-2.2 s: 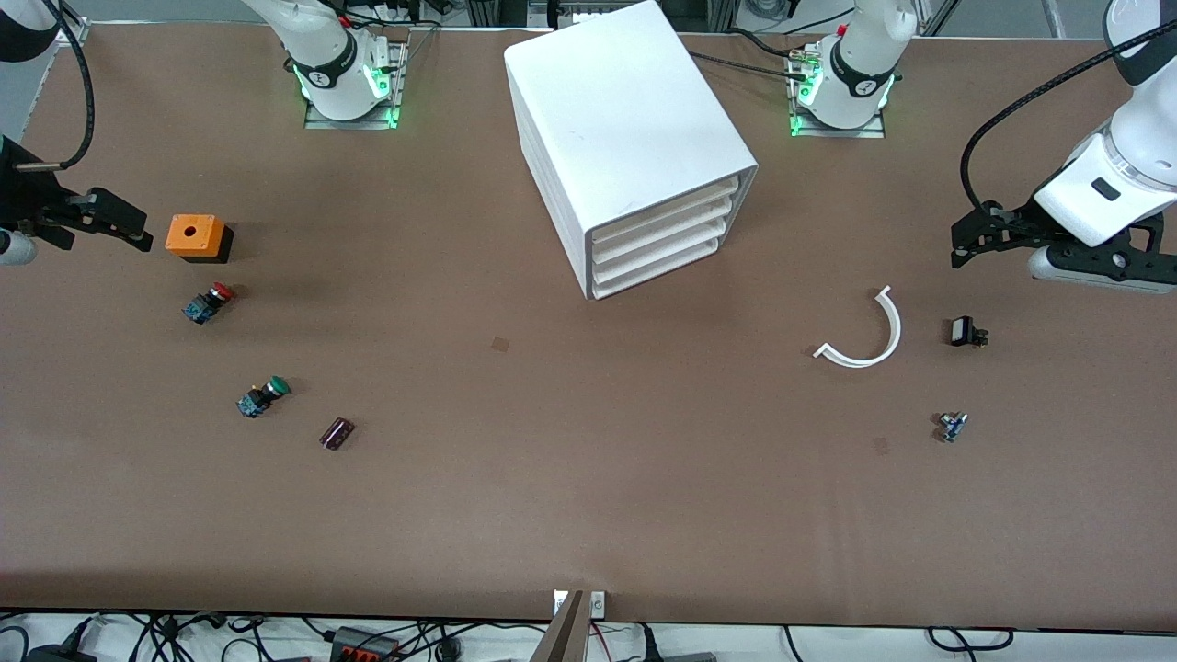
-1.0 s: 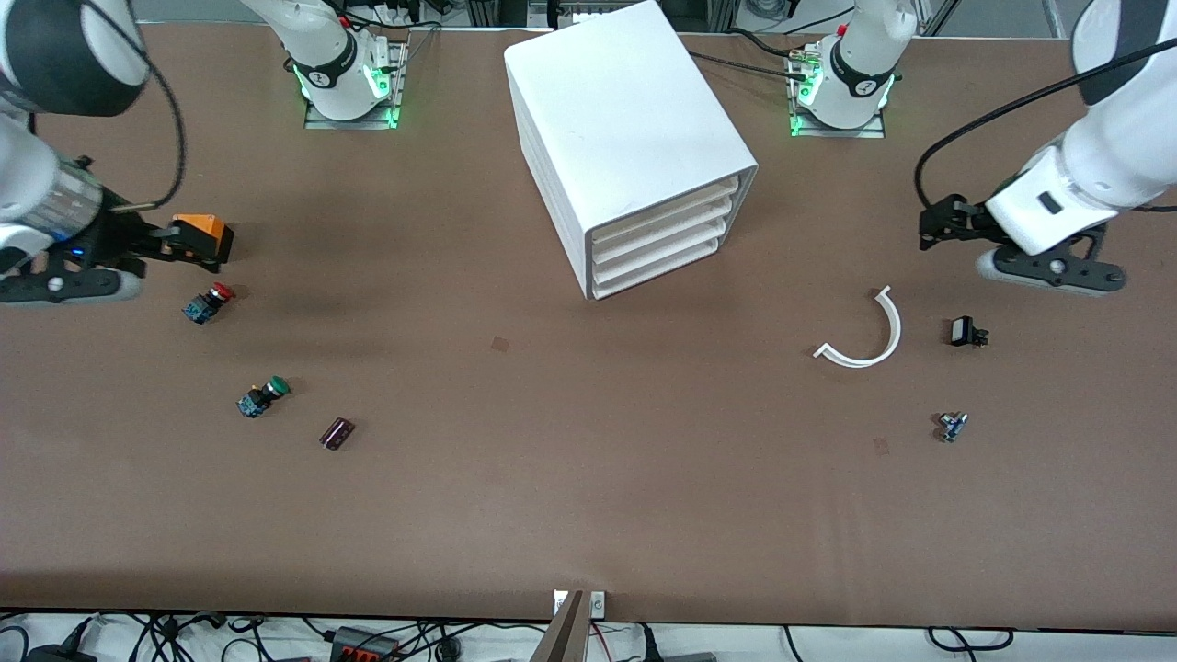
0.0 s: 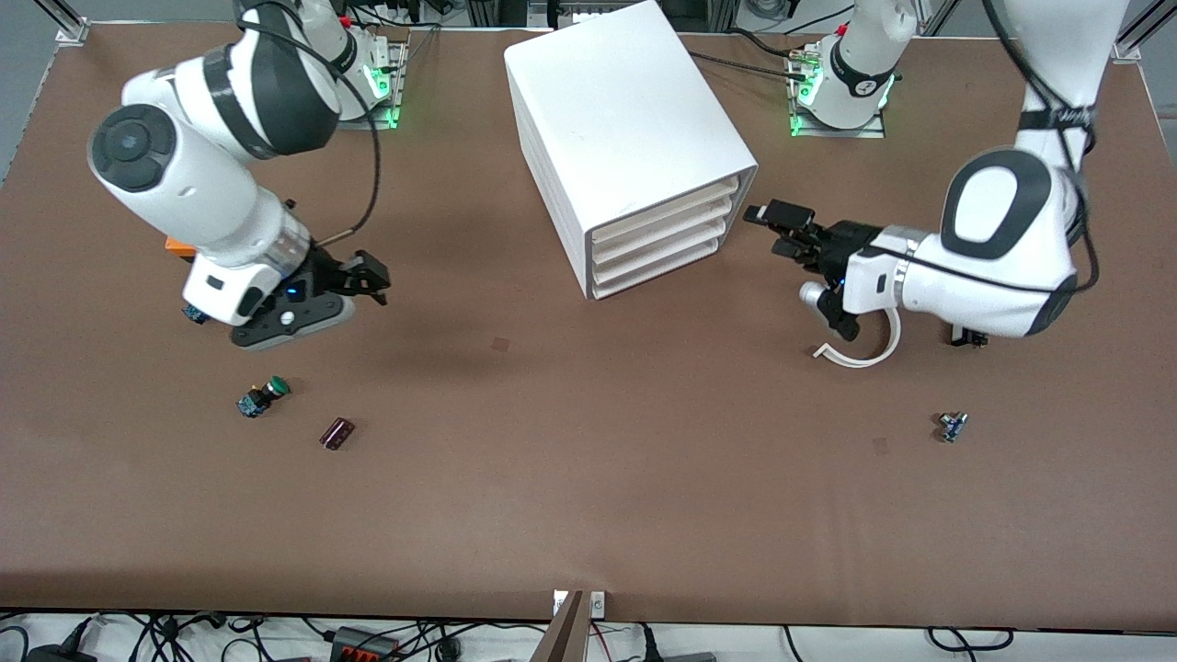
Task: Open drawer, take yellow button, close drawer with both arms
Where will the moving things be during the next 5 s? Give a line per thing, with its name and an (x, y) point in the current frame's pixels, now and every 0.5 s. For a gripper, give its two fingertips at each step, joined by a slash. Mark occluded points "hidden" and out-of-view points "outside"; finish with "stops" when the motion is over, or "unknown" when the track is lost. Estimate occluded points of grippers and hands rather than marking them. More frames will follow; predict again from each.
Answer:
white drawer: (636, 136) (636, 136) (636, 136) (636, 136) (646, 167) (660, 206) (671, 222) stops
robot's left gripper: (747, 213)/(774, 244) (719, 223)/(721, 253) (696, 205)/(695, 225) (685, 196)/(685, 204) (689, 213)/(688, 218) (714, 269)/(713, 273) (737, 281)/(739, 295) (820, 265)/(848, 288) (882, 272)/(933, 292) (914, 273)/(981, 293) (919, 303)/(989, 313)
robot's right gripper: (316, 321)/(377, 301) (376, 327)/(433, 304) (381, 332)/(437, 310) (382, 333)/(438, 311) (383, 339)/(439, 318) (407, 354)/(464, 329) (464, 355)/(522, 326) (556, 314)/(617, 287) (625, 288)/(683, 264) (652, 279)/(708, 258) (654, 284)/(702, 266)

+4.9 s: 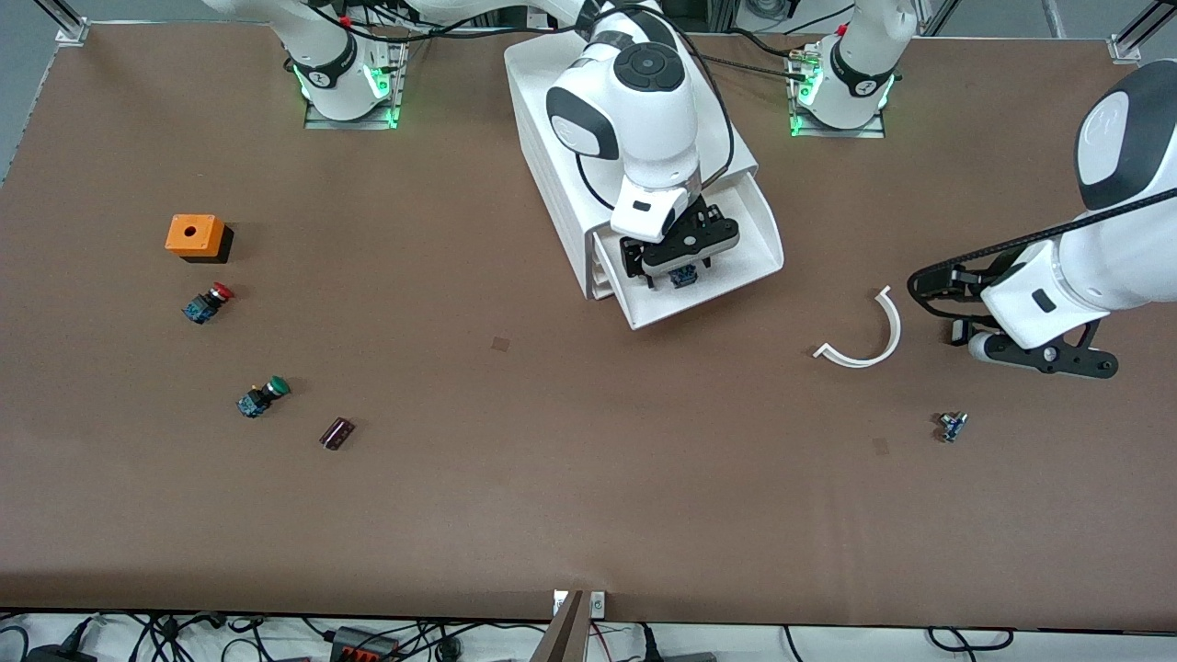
white drawer: (671, 222) (671, 222) (671, 222) (671, 222) (671, 222) (671, 222) (671, 222) (670, 220) (661, 202) (644, 166) (640, 151)
yellow push button: (677, 259) (677, 260) (680, 262) (664, 277) (601, 309) hidden hidden (386, 359) (400, 371) (409, 376) (414, 380)
robot's left gripper: (922, 294)/(992, 306) (912, 303)/(980, 308) (910, 299)/(978, 302) (909, 298)/(977, 302) (907, 298)/(975, 301) (864, 321)/(927, 320) (757, 352)/(812, 341) (707, 338)/(759, 324) (667, 304)/(718, 289) (646, 273)/(697, 258) (634, 249)/(685, 234)
robot's right gripper: (651, 284)/(704, 265) (660, 282)/(700, 268) (670, 280)/(693, 272) (673, 290)/(699, 282) (546, 337)/(575, 333) (455, 363)/(482, 359) (410, 366)/(434, 361) (384, 376)/(407, 372) (394, 386)/(416, 381) (404, 394)/(425, 390) (388, 395)/(427, 388)

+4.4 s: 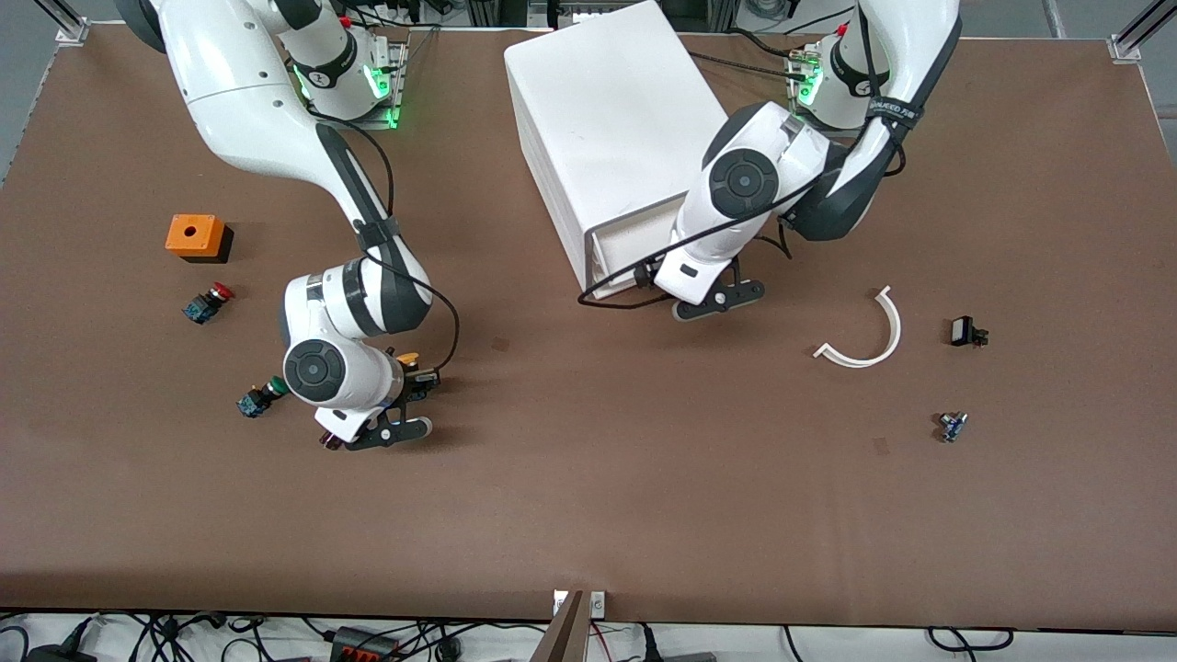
white drawer: (645, 169) (641, 155) (637, 140) stops
robot's left gripper: (650, 281)/(701, 267) (637, 252)/(688, 237) (630, 243)/(681, 230) (661, 261)/(714, 246) (771, 311)/(833, 305) (905, 304)/(976, 311) (975, 274)/(1045, 278) (955, 245)/(1027, 251) (945, 242)/(1018, 249) stops
robot's right gripper: (402, 390)/(423, 386) (398, 397)/(429, 391) (336, 388)/(393, 379) (256, 362)/(321, 358) (174, 340)/(248, 339) (87, 328)/(163, 334) (4, 285)/(81, 294) (26, 266)/(102, 274) (40, 245)/(114, 251) stops

